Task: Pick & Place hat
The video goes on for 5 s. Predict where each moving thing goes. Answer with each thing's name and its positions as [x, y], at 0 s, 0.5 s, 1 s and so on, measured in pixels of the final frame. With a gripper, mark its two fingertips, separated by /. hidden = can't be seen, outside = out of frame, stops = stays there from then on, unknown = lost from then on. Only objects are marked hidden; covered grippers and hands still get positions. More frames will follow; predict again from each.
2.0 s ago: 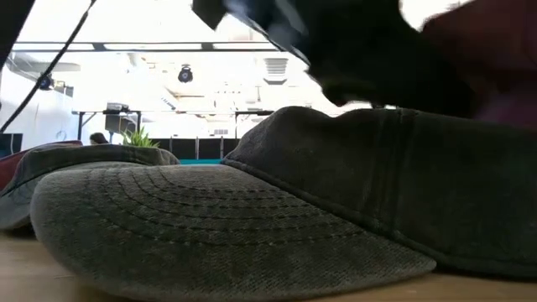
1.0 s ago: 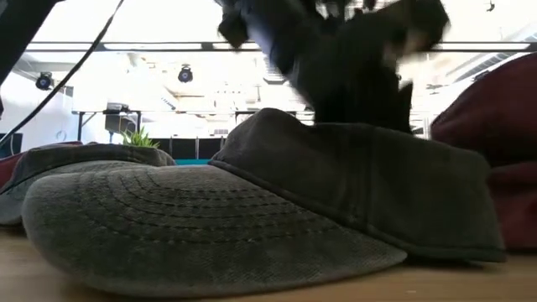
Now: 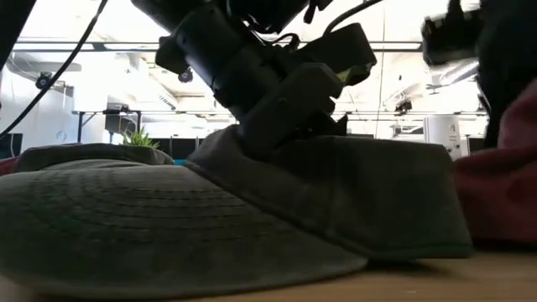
dark gray baseball cap: [232, 214] [226, 213] [222, 212] [222, 212] [222, 212] [219, 212] stops
maroon baseball cap: [520, 179] [519, 186] [519, 191] [519, 191] [515, 187] [496, 164] [478, 142] [458, 120] [430, 98] [403, 76] [390, 68]
robot's left gripper: [364, 210]/[368, 213] [375, 81]/[380, 73] [372, 1]/outside [380, 36]/[383, 22] [392, 28]/[397, 15] [350, 80]/[353, 71] [349, 82]/[352, 73] [340, 45]/[343, 34] outside [324, 28]/[324, 18] [388, 56]/[391, 45]
robot's right gripper: [489, 183]/[488, 179] [505, 116]/[498, 119] outside outside outside outside outside outside outside [508, 68]/[507, 68] [451, 78]/[451, 77]

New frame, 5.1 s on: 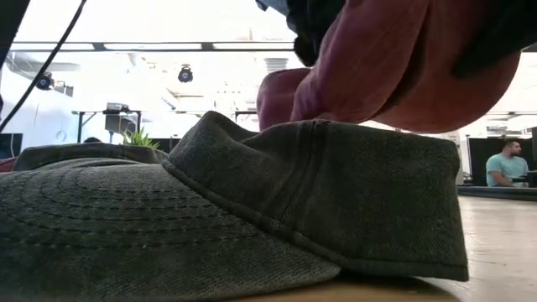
maroon baseball cap: [388, 67] [386, 69] [382, 56] [373, 53] [358, 65] [342, 77] [337, 99] [344, 141] [342, 154] [339, 156] [337, 159]
robot's left gripper: [388, 45]/[392, 35] [370, 3]/outside outside [253, 12]/[256, 8] [244, 26]/[246, 23] [244, 16]/[247, 12] [245, 15]/[249, 10] [249, 36]/[254, 33] [261, 49]/[264, 47] [275, 39]/[278, 37] [280, 42]/[284, 39]
robot's right gripper: [454, 78]/[453, 78] [460, 80]/[459, 80] [444, 71]/[443, 71] [409, 49]/[409, 49] [385, 56]/[385, 57] [354, 70]/[355, 70] [344, 92]/[344, 92] [334, 123]/[334, 123] [318, 130]/[321, 136] [344, 127]/[361, 143] [411, 119]/[429, 125]

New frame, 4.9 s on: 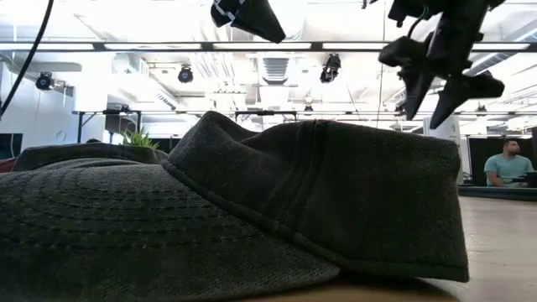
dark gray baseball cap: [217, 211] [217, 211] [217, 211] [217, 211] [217, 211] [217, 211] [217, 211] [221, 212] [240, 213] [258, 214] [270, 214]
dark gray baseball cap: [76, 186] [76, 186] [76, 186] [76, 186] [76, 186] [76, 186] [76, 186] [73, 186] [63, 185] [75, 176] [175, 131]
robot's left gripper: [279, 41]/[283, 39] [266, 74]/[271, 71] [265, 79]/[269, 75] [221, 99]/[222, 97] [92, 111]/[92, 111] [54, 136]/[48, 131] [43, 158]/[36, 154] [68, 162]/[63, 160] [40, 182]/[34, 178] [39, 156]/[39, 155] [135, 86]/[135, 86]
robot's right gripper: [410, 121]/[430, 128] [383, 144]/[392, 143] [342, 163]/[346, 162] [366, 128]/[365, 129] [390, 112]/[388, 117] [401, 111]/[397, 118] [399, 104]/[398, 114] [395, 106]/[396, 116] [392, 116]/[394, 125] stops

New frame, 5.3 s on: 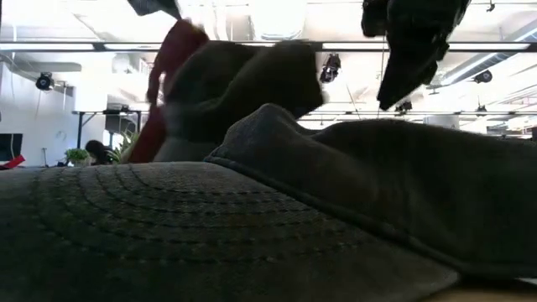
dark gray baseball cap: [277, 214] [298, 211] [303, 211] [302, 209] [300, 209] [298, 209] [295, 209] [295, 209] [298, 209] [308, 210] [305, 211]
maroon baseball cap: [179, 92] [245, 16] [327, 29] [441, 51] hidden hidden hidden hidden hidden hidden [449, 88]
dark gray baseball cap: [235, 105] [295, 122] [308, 131] [330, 153] [333, 158] [330, 158] [327, 158] [327, 158] [331, 158] [348, 154] [348, 154]
robot's left gripper: [185, 19]/[185, 19] outside outside outside [420, 52]/[420, 52] [405, 72]/[408, 70] [371, 74]/[381, 66] [307, 132]/[308, 129] [329, 156]/[332, 152] [343, 142]/[346, 135] [329, 83]/[332, 77]
robot's right gripper: [381, 101]/[383, 108] [380, 68]/[384, 80] [435, 38]/[433, 59] [533, 13]/[517, 45] outside outside outside outside [525, 197]/[494, 186] [505, 197]/[487, 191] [489, 99]/[488, 100]

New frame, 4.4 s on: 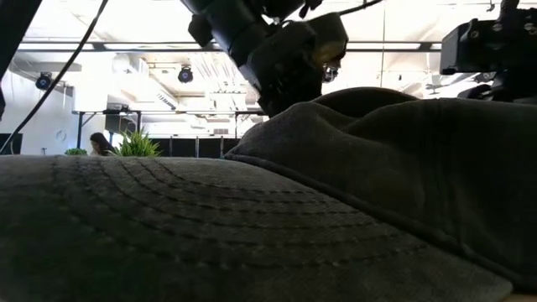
maroon baseball cap: hidden [449, 88] [446, 54] [451, 47] [450, 52] [445, 48] [452, 39] [463, 28] [472, 13] [471, 1] [468, 0]
robot's left gripper: [338, 149]/[341, 142] [339, 98]/[342, 91] [284, 12]/[291, 3] outside outside [381, 27]/[380, 8] [381, 8]/[381, 7] outside outside outside outside
robot's right gripper: [499, 197]/[477, 188] [497, 129]/[495, 129] outside outside outside outside outside outside outside outside outside

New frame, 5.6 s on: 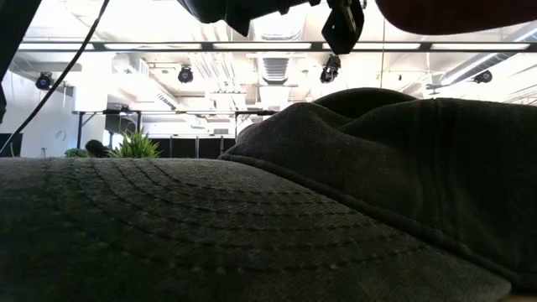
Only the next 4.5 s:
maroon baseball cap: [474, 0] [472, 0] [453, 19] [433, 39] [389, 28] [381, 4] [377, 11] [370, 32] [362, 53] [345, 81]
robot's left gripper: outside outside outside outside outside outside outside [310, 4]/[311, 2] [287, 59]/[298, 34] [248, 73]/[261, 50]
robot's right gripper: outside outside outside outside [463, 1]/[461, 43] outside/[424, 5] outside outside outside [319, 30]/[319, 30]

